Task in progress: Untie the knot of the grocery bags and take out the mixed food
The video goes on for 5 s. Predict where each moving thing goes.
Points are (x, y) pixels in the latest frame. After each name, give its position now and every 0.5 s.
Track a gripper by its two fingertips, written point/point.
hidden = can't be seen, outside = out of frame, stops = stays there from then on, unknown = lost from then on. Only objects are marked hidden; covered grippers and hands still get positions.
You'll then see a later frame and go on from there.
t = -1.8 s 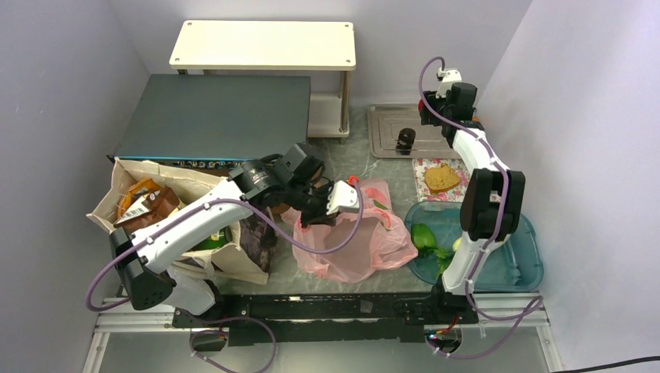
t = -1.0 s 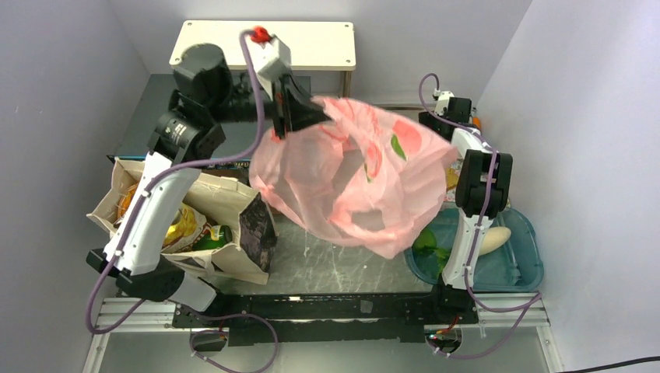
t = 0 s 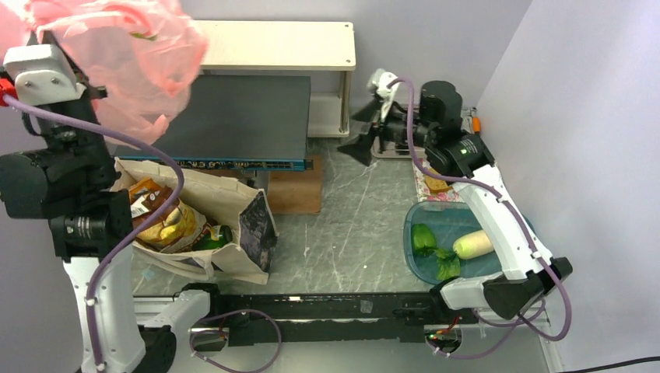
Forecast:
pink plastic bag: (103, 57) (75, 105) (74, 146) (80, 165) (94, 183) (127, 165) (125, 182) (125, 179) (136, 218) (150, 229) (150, 232)
beige canvas tote bag: (188, 219) (188, 219) (188, 219) (197, 226) (221, 231) (280, 221) (289, 222) (289, 223) (292, 223) stops
Chuba cassava chips bag: (165, 218) (165, 218) (165, 220) (175, 227) (204, 232) (250, 213) (262, 214) (264, 217) (266, 218) stops
orange Kettle chips bag: (150, 206) (150, 206) hidden hidden hidden (242, 207) (255, 209) (257, 211) stops
green glass bottle: (206, 239) (206, 239) (206, 239) (206, 239) hidden hidden hidden hidden hidden (292, 241) (292, 241)
robot's left gripper: (44, 17)/(44, 17) (15, 79)/(15, 79) outside (2, 148)/(2, 148) (22, 146)/(22, 146) (58, 188)/(58, 188) (92, 218)/(107, 217) (70, 196)/(128, 194) (117, 251)/(141, 250) (139, 204)/(188, 214) (147, 165)/(193, 180)
robot's right gripper: (337, 146)/(351, 117) (257, 195)/(259, 158) (242, 216)/(242, 186) (251, 203)/(251, 203) (298, 199)/(298, 199) (362, 193)/(363, 193) (370, 192)/(370, 191) (374, 197)/(374, 197) (371, 204)/(371, 194) (354, 147)/(365, 121) (343, 158)/(348, 150)

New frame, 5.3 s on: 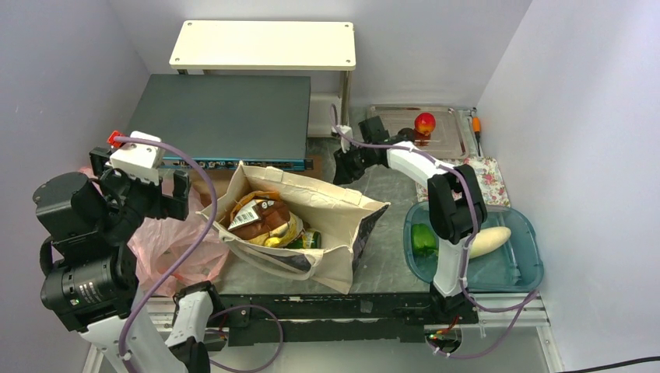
dark network switch: (217, 122) (217, 122) (217, 122) (217, 122) (215, 122) (196, 122) (174, 123) stops
wooden base board: (255, 185) (255, 185) (255, 185) (255, 185) (253, 185) (239, 183) (222, 180) stops
robot's left gripper: (143, 166)/(190, 179) (129, 173)/(181, 185) (124, 177)/(176, 188) (119, 183)/(172, 193) (119, 186)/(171, 195) (121, 183)/(171, 191) (121, 181)/(171, 189) (131, 176)/(179, 186) (184, 173)/(215, 197) (223, 174)/(239, 208) (274, 180)/(277, 216)
robot's right gripper: (334, 184)/(337, 181) (321, 192)/(327, 190) (311, 188)/(319, 188) (310, 187)/(317, 188) (309, 186)/(316, 189) (298, 181)/(306, 184) (276, 179)/(282, 179) (275, 182)/(283, 180) (283, 204)/(291, 199) (308, 175)/(318, 169) (329, 166)/(343, 148)

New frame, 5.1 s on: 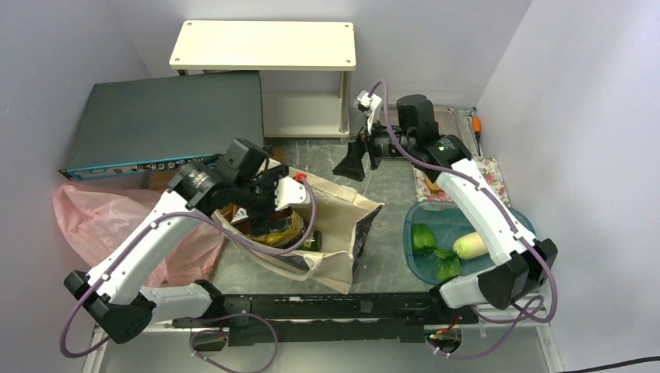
Chuba cassava chips bag: (268, 221) (270, 214) (281, 177) (284, 177) (293, 166) (309, 120) (343, 73) (337, 88) (332, 97) (301, 79) (259, 51)
robot's left gripper: (279, 196)/(280, 230) (286, 216)/(286, 216) (271, 168)/(271, 169) (277, 180)/(277, 181) (290, 171)/(290, 172) (231, 42)/(271, 83) (289, 120)/(300, 155) (320, 116)/(320, 137) (330, 124)/(321, 146) (323, 127)/(323, 127) (279, 65)/(280, 66)
robot's right gripper: (333, 170)/(347, 150) (340, 179)/(353, 157) (334, 183)/(340, 149) (316, 195)/(318, 148) (302, 180)/(302, 165) (326, 122)/(327, 120) (351, 66)/(352, 68) (347, 84)/(347, 88) (343, 91)/(344, 95) (343, 84)/(345, 107) (351, 82)/(356, 109)

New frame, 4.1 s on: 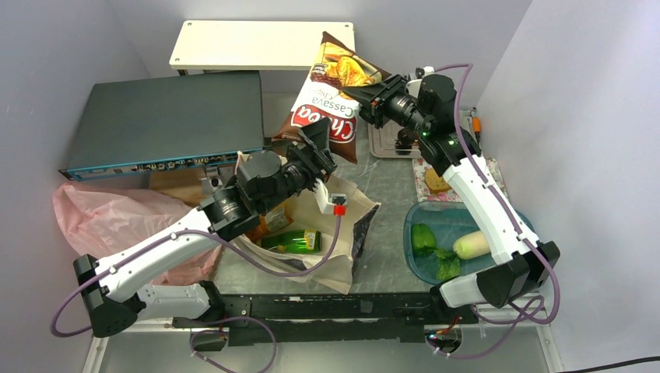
Chuba cassava chips bag: (331, 99) (289, 71) (247, 43) (205, 15) (209, 27) (213, 36) (216, 43) (206, 33) (200, 30) (200, 35) (200, 39)
robot's left gripper: (329, 121)/(322, 139) (321, 123)/(321, 124) (244, 38)/(245, 39) (211, 41)/(212, 42) (203, 23)/(217, 51) (208, 57)/(222, 94) (203, 73)/(219, 107) (187, 45)/(209, 75) (175, 21)/(201, 51) (201, 50)/(220, 84) (257, 128)/(263, 170)
robot's right gripper: (343, 92)/(343, 97) (342, 79)/(345, 109) (352, 86)/(359, 111) (354, 95)/(363, 114) (356, 100)/(366, 117) (351, 105)/(362, 119) (347, 109)/(357, 122) (346, 109)/(357, 122) (347, 109)/(357, 122) (346, 109)/(356, 121) (347, 127)/(362, 126)

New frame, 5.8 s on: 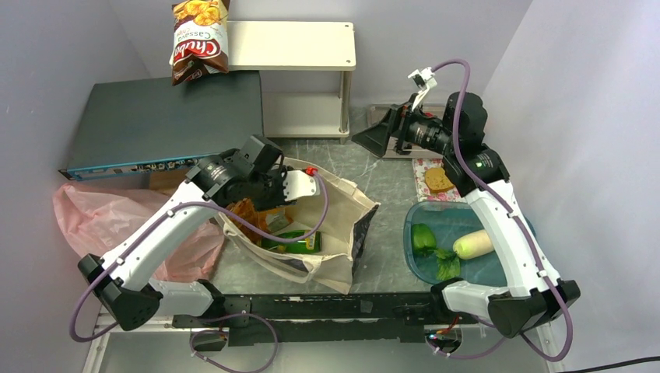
orange Kettle chips bag: (260, 211) (282, 185) (293, 158) (295, 131) (294, 119) (282, 72) (303, 6) (292, 32) (288, 47) (290, 49) (293, 43)
robot's left gripper: (275, 191)/(277, 203) (275, 170)/(275, 170) (275, 106)/(275, 106) (282, 86)/(282, 86) (284, 76)/(284, 76) (243, 32)/(281, 74) (203, 66)/(245, 100) (202, 93)/(242, 125) (234, 76)/(263, 108) (272, 68)/(290, 93) (260, 50)/(267, 57)
robot's right gripper: (353, 136)/(371, 126) (354, 140)/(371, 125) (316, 190)/(321, 152) (303, 172)/(316, 137) (295, 155)/(312, 125) (302, 118)/(308, 111) (321, 25)/(328, 20) (314, 45)/(318, 39) (318, 52)/(332, 27) (318, 58)/(331, 35) (318, 63)/(333, 38)

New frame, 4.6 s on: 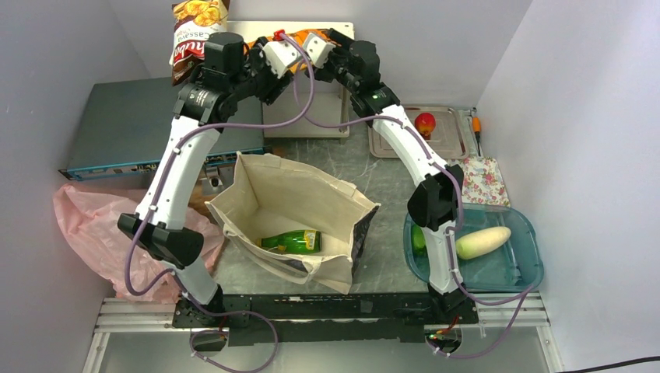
beige canvas tote bag: (295, 222) (295, 222) (295, 222) (295, 223) (295, 235) (293, 252) (294, 267) (296, 270) (293, 273) (295, 271) (298, 269)
green glass bottle: (292, 242) (292, 242) (292, 242) (292, 242) (291, 242) (289, 247) (290, 254) (287, 254) stops
robot's left gripper: (272, 66)/(286, 83) (254, 44)/(271, 58) (245, 37)/(276, 67) (263, 174)/(268, 207) (272, 266)/(266, 283) (286, 264)/(271, 296) (282, 206)/(282, 249) (279, 204)/(280, 248) (276, 229)/(275, 260) (278, 231)/(278, 232) (277, 225)/(277, 225)
robot's right gripper: (317, 60)/(331, 36) (318, 63)/(334, 38) (322, 69)/(344, 37) (313, 180)/(321, 146) (328, 225)/(328, 217) (336, 206)/(337, 204) (336, 207)/(335, 205) (326, 203)/(326, 200) (326, 205)/(326, 202) (318, 229)/(313, 190) (311, 264)/(303, 246)

